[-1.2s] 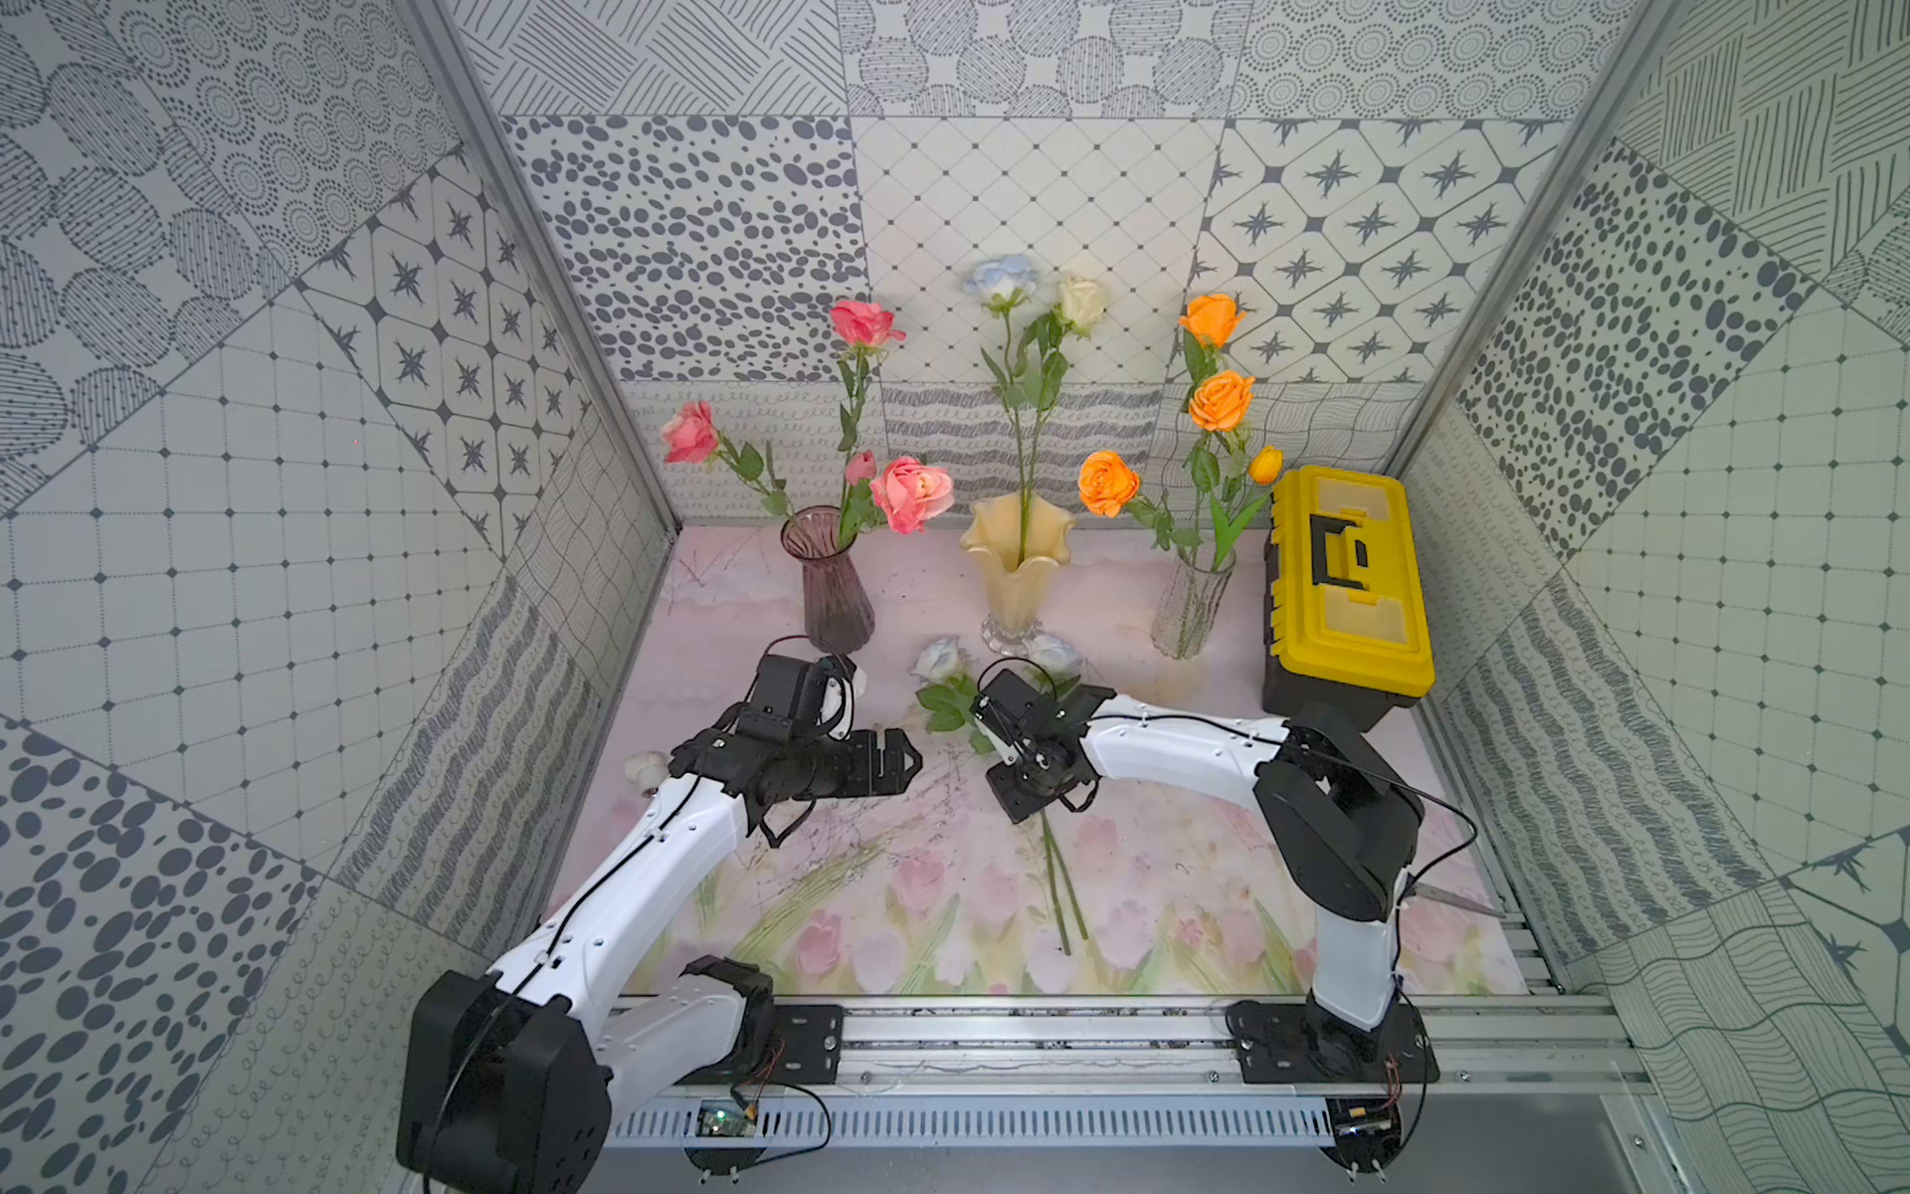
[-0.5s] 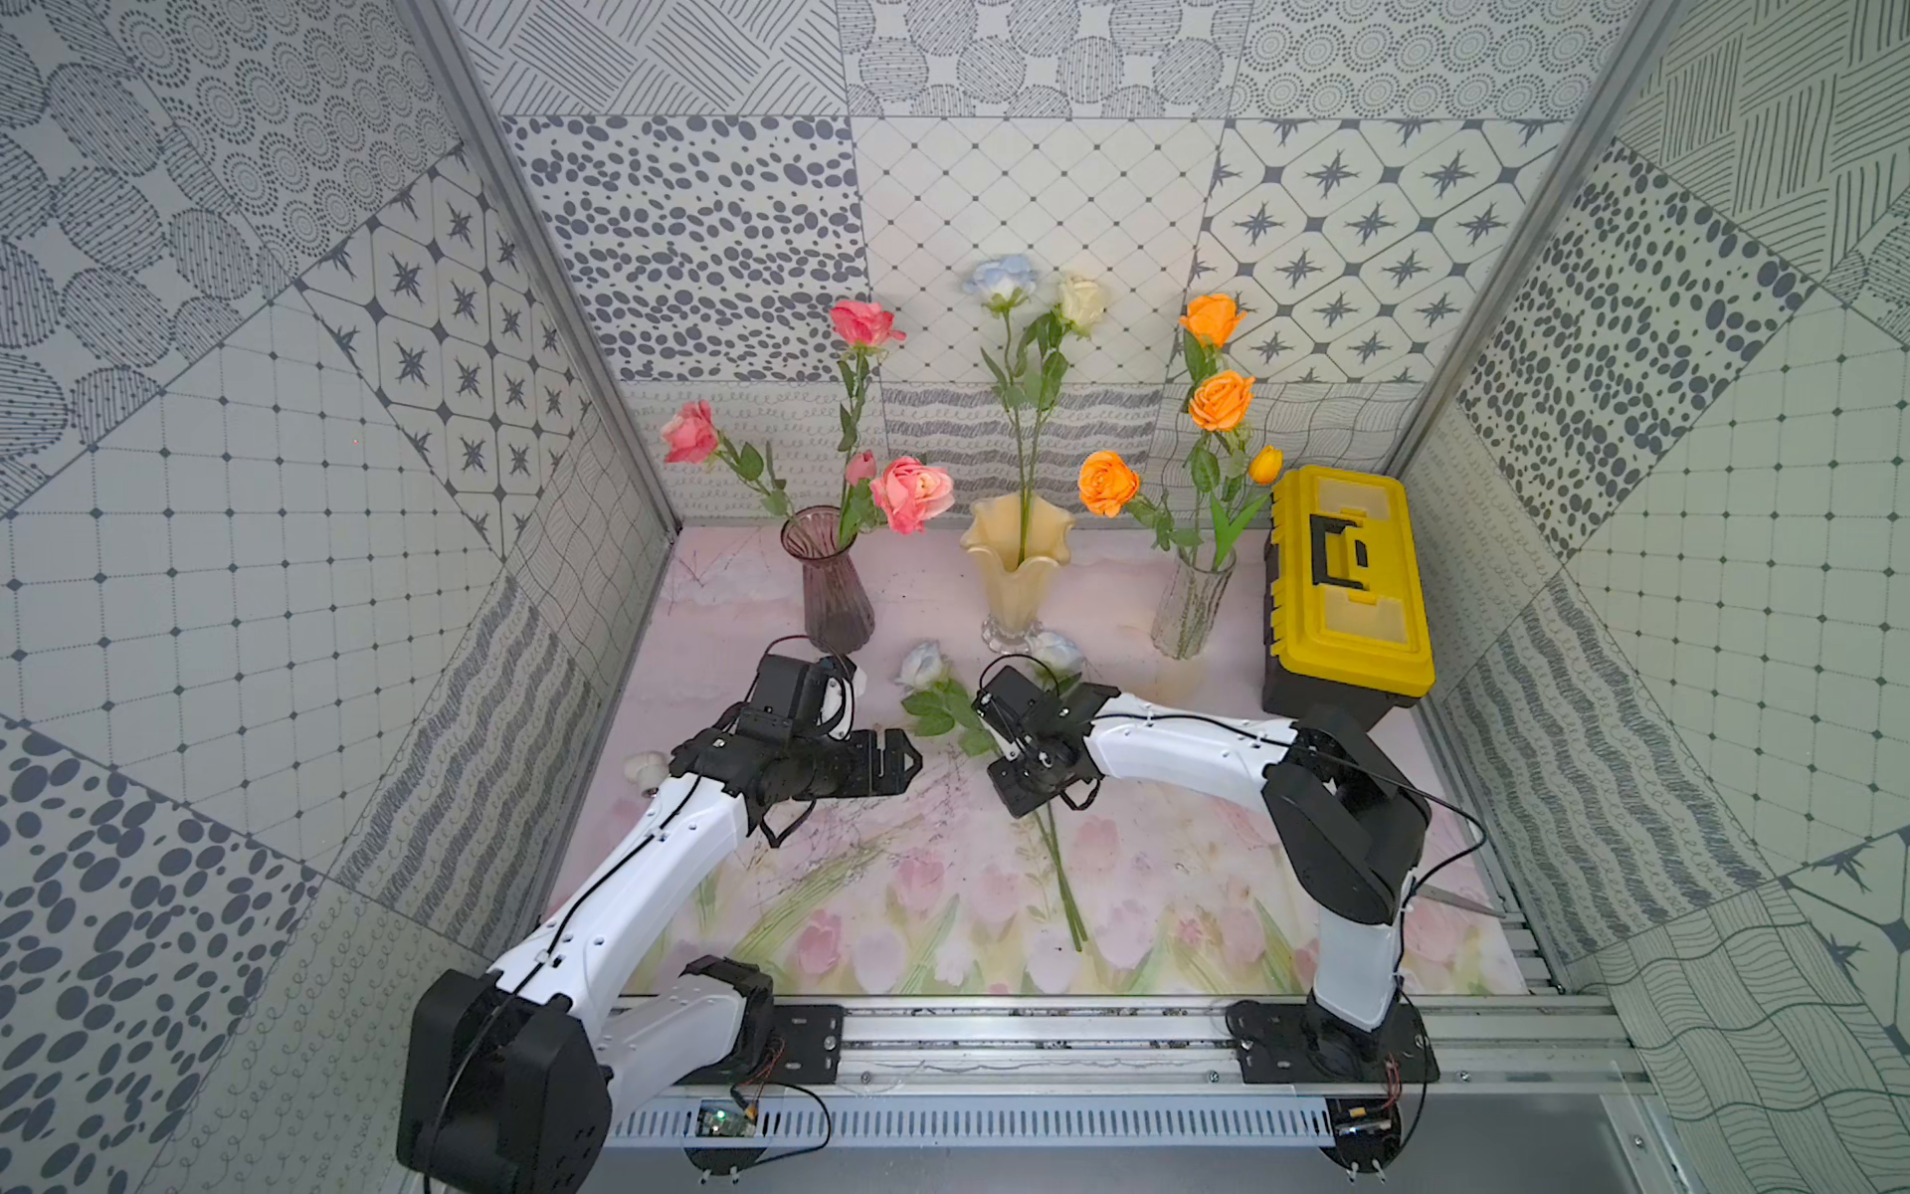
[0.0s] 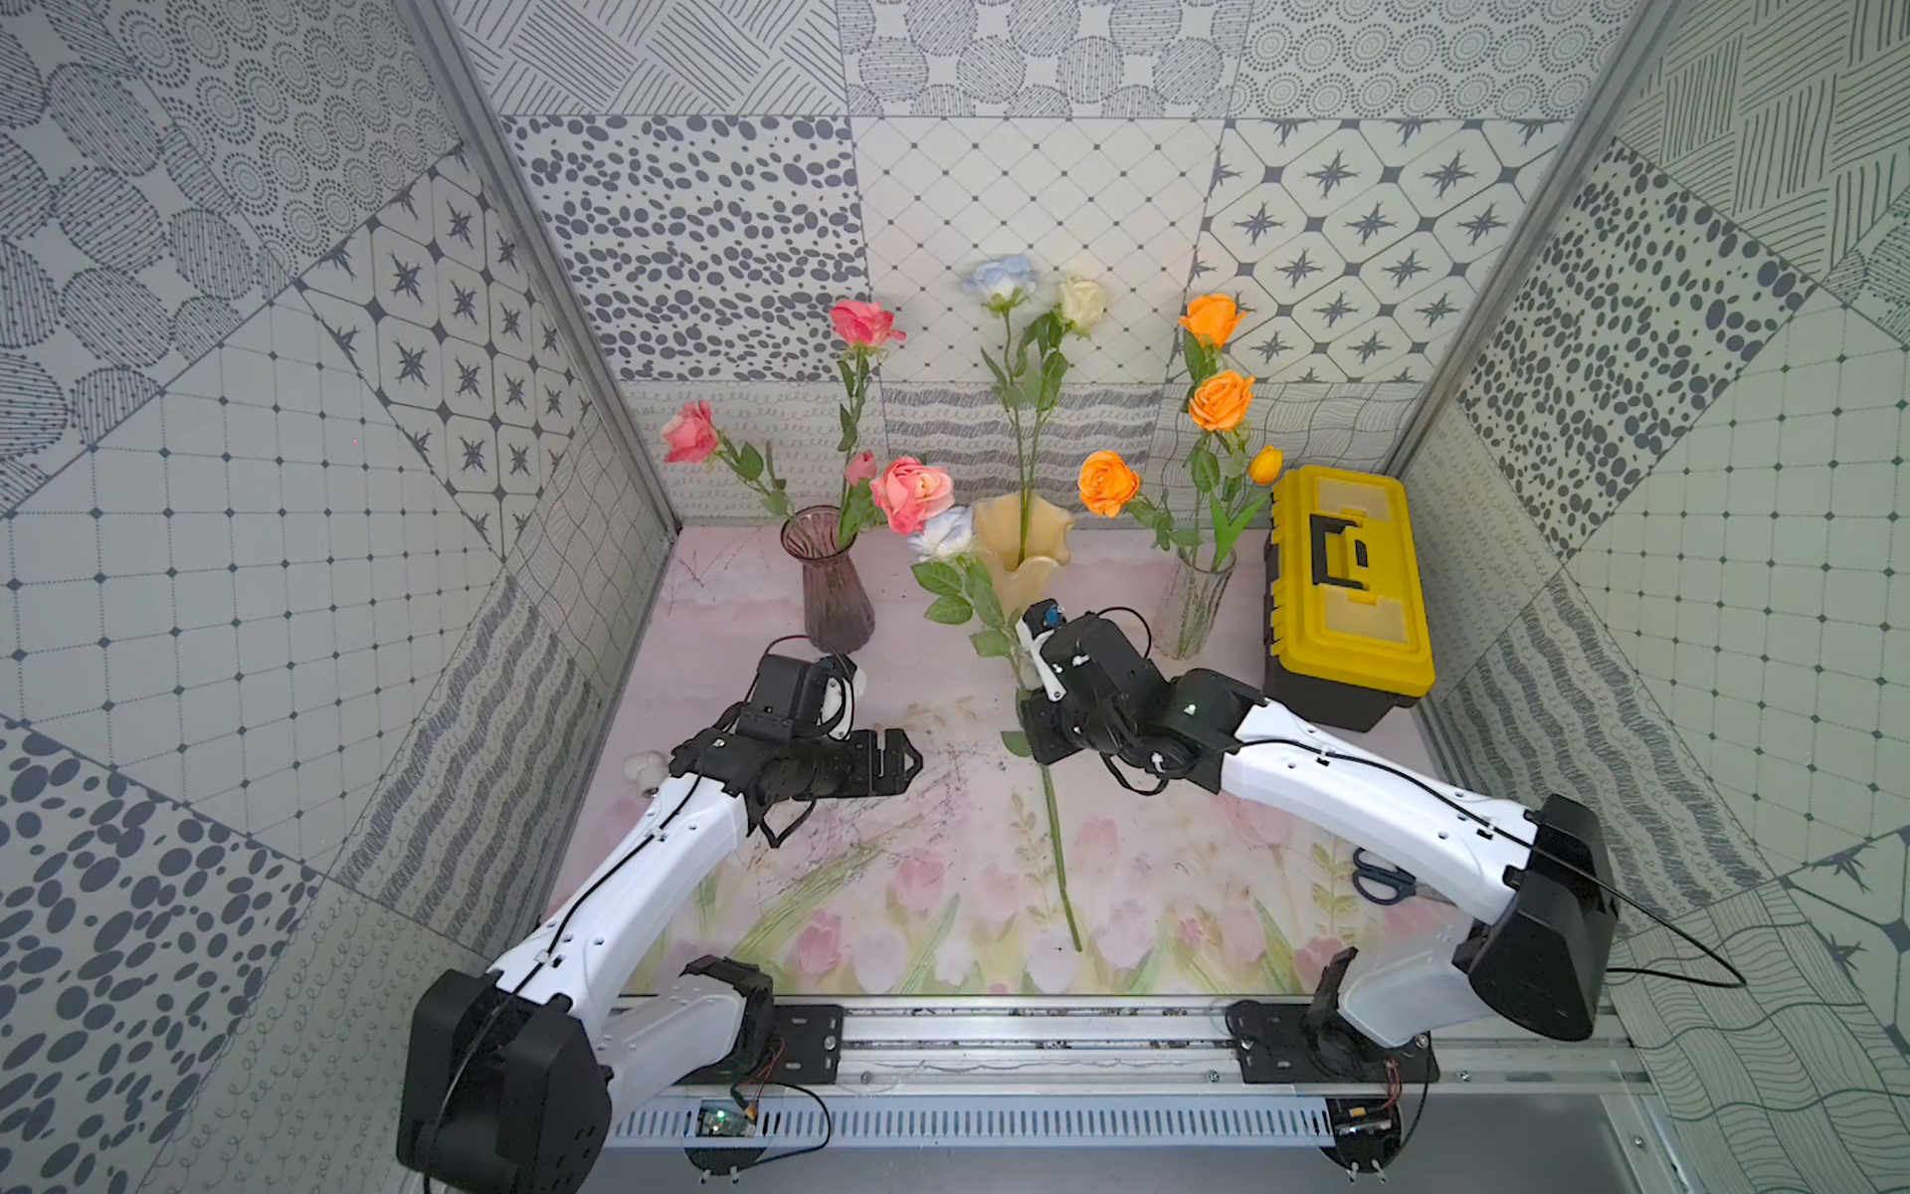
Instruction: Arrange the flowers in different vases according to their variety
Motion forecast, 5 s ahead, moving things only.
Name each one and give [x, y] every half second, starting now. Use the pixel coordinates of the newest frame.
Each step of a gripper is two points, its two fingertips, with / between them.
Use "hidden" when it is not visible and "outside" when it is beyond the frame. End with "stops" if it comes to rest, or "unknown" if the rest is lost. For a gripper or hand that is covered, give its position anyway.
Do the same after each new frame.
pale blue rose: [982, 639] [1008, 434] [1003, 361] [999, 324] [995, 385] [992, 445] [989, 468] [967, 478] stops
robot's left gripper: [853, 769]/[920, 763] [855, 771]/[922, 765] [857, 773]/[923, 766] [858, 773]/[923, 766] [868, 780]/[934, 776] [895, 789]/[963, 791] [928, 768]/[1000, 771] [986, 778]/[1051, 781] [1027, 793]/[1065, 795] [1049, 807]/[1050, 807] [1036, 793]/[1038, 793]
robot's right gripper: [1025, 710]/[1029, 709] [1037, 513]/[1043, 512] [1018, 368]/[1023, 366] [1015, 402]/[1034, 399] [1011, 444]/[1070, 436] [1045, 545]/[1104, 537] [1102, 673]/[1158, 669] [1157, 744]/[1210, 753] [1178, 754]/[1229, 768] [1189, 758]/[1240, 774] [1188, 770]/[1237, 787]

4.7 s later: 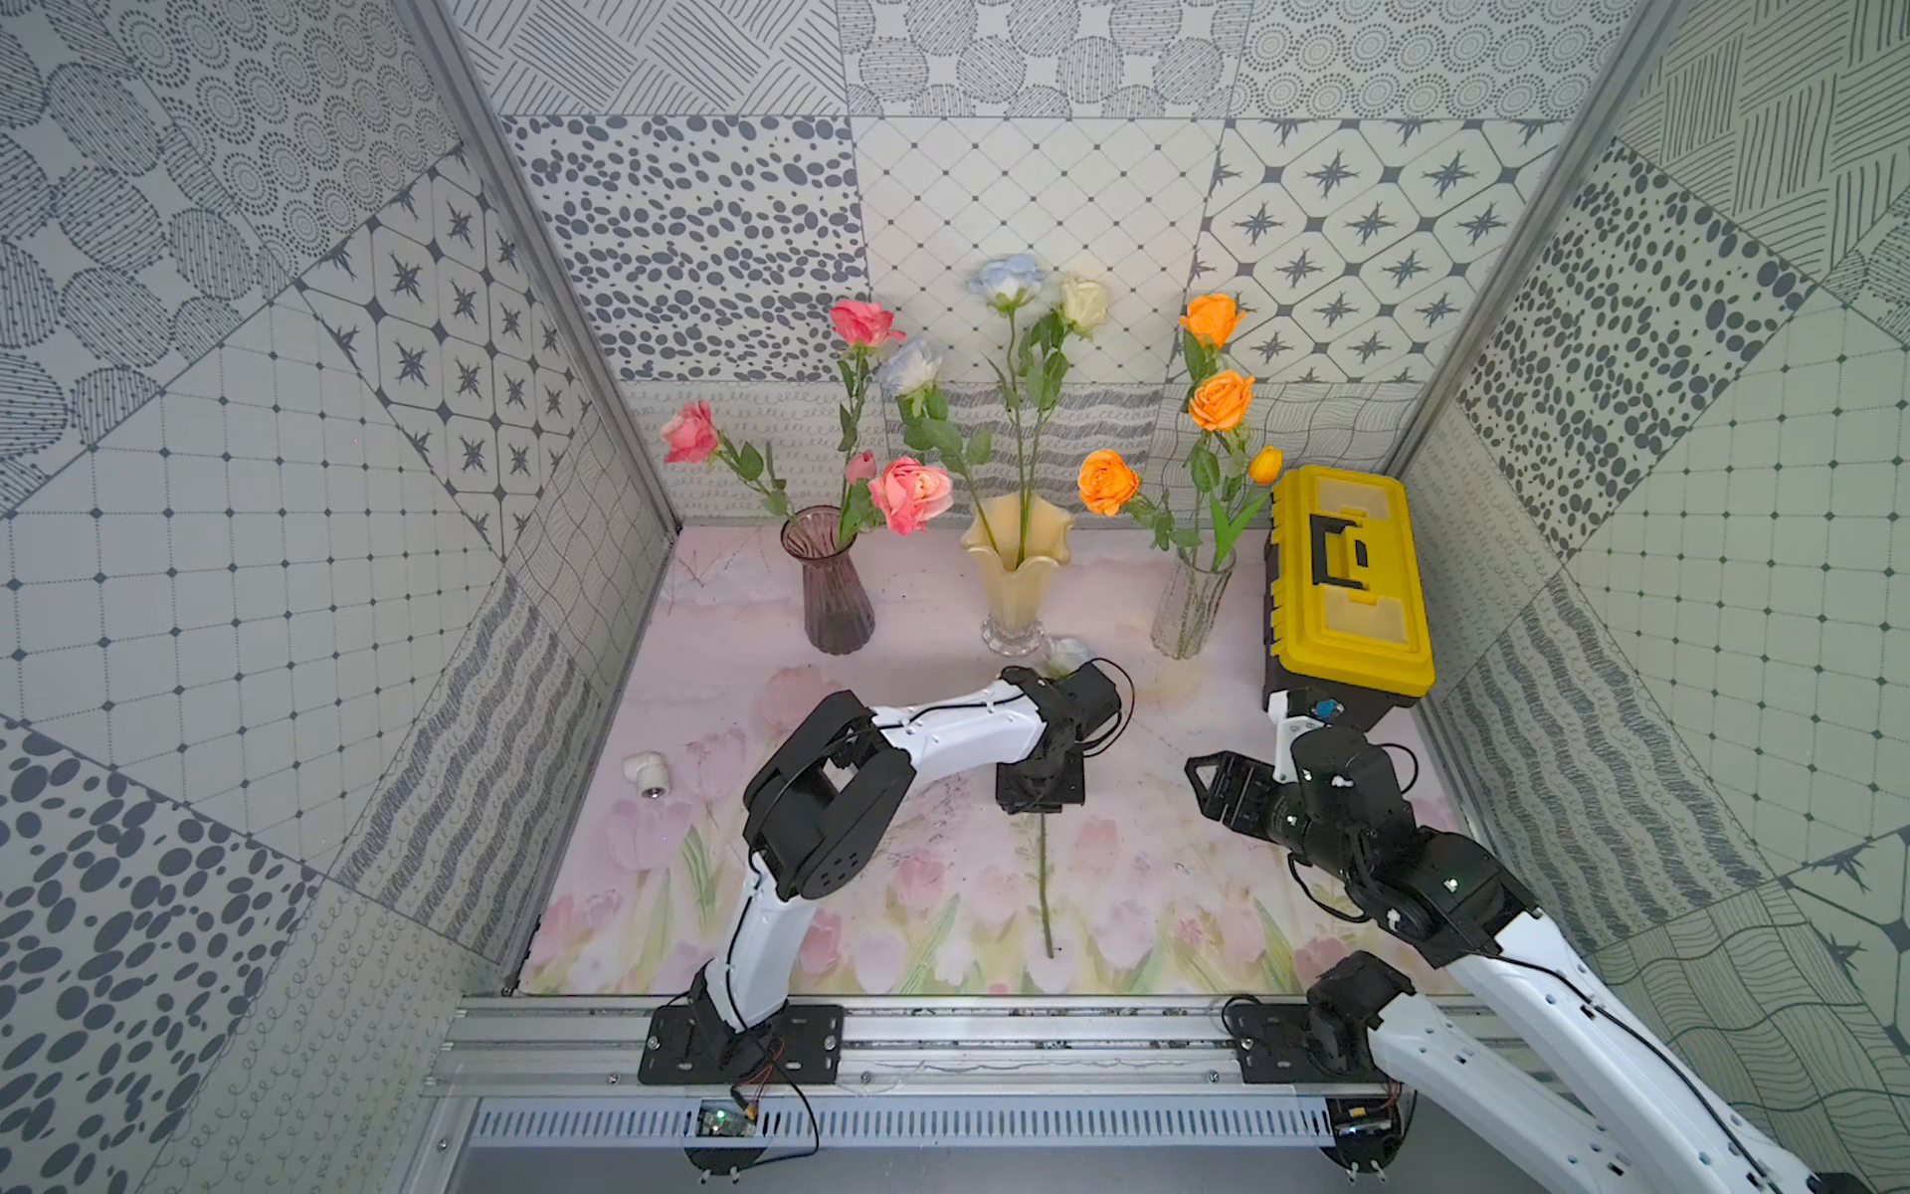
pale blue rose: [1047, 773] [1050, 696] [1058, 531] [1054, 396] [1048, 315] [1065, 430] [1086, 490] stops
robot's left gripper: [1045, 808]/[1048, 809] [1028, 766]/[1031, 767] [1035, 614]/[1038, 615] [1030, 449]/[1034, 450] [1013, 388]/[1016, 389] [1006, 463]/[1036, 470] [976, 480]/[1042, 495] [936, 533]/[1017, 556] [874, 657]/[951, 681] [824, 703]/[899, 717] [799, 710]/[872, 718]
robot's right gripper: [1189, 764]/[1239, 780] [1187, 770]/[1236, 787] [1177, 776]/[1223, 793] [1169, 773]/[1215, 791] [1166, 772]/[1210, 790] [1159, 771]/[1203, 790] [1155, 771]/[1201, 791] [1146, 744]/[1208, 764] [1172, 716]/[1243, 725] [1189, 709]/[1263, 707] [1234, 683]/[1309, 688]

